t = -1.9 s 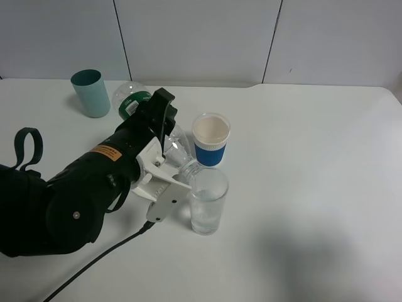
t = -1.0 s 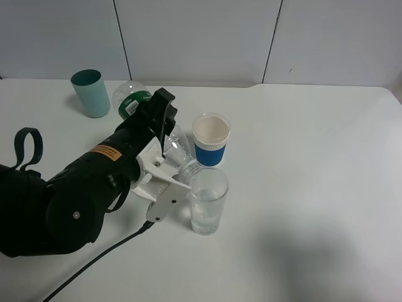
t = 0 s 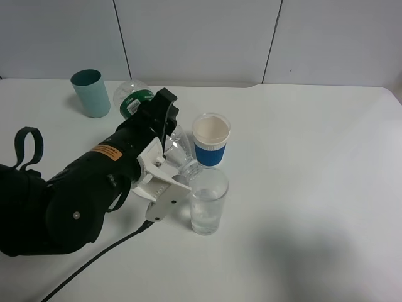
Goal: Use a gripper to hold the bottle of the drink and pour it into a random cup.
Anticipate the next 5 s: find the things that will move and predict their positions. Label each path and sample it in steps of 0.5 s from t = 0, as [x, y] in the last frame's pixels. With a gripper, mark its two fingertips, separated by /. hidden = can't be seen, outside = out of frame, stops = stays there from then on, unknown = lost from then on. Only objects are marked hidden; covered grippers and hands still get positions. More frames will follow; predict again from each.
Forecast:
clear plastic bottle with green label: [156, 126] [157, 125] [158, 124] [158, 124] [158, 124] [158, 121] [157, 118] [157, 115] [163, 69] [123, 68] [82, 90]
black robot gripper: [172, 111]/[142, 133] [174, 110]/[142, 130] [176, 109]/[143, 128] [176, 109]/[143, 128] [177, 109]/[143, 128] [162, 107]/[151, 131] [148, 104]/[159, 133] [134, 101]/[167, 135] [151, 68]/[190, 80] [118, 69]/[152, 75] [75, 86]/[104, 93]

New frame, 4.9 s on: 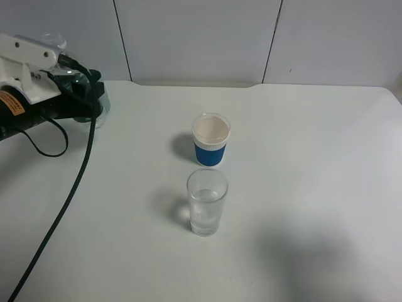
clear plastic bottle with green label: [80, 85] [88, 115] [101, 125] [109, 130] [114, 138] [115, 140] [116, 143] [100, 139] [85, 136] [86, 137] [90, 140]
black robot gripper: [74, 82]/[103, 88] [81, 110]/[110, 116] [99, 121]/[124, 130] [106, 125]/[133, 136] [110, 131]/[137, 144] [111, 133]/[139, 147] [114, 132]/[138, 147] [94, 125]/[120, 138] [76, 121]/[104, 131] [79, 124]/[107, 136] [83, 129]/[112, 143]

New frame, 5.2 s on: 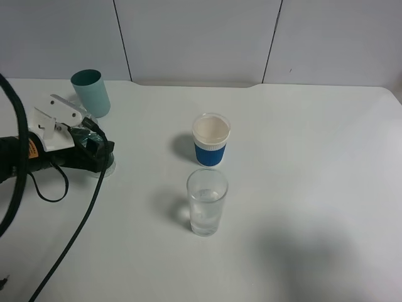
black robot gripper: [85, 131]/[114, 146] [78, 136]/[111, 151] [70, 141]/[108, 156] outside outside outside outside outside outside outside outside

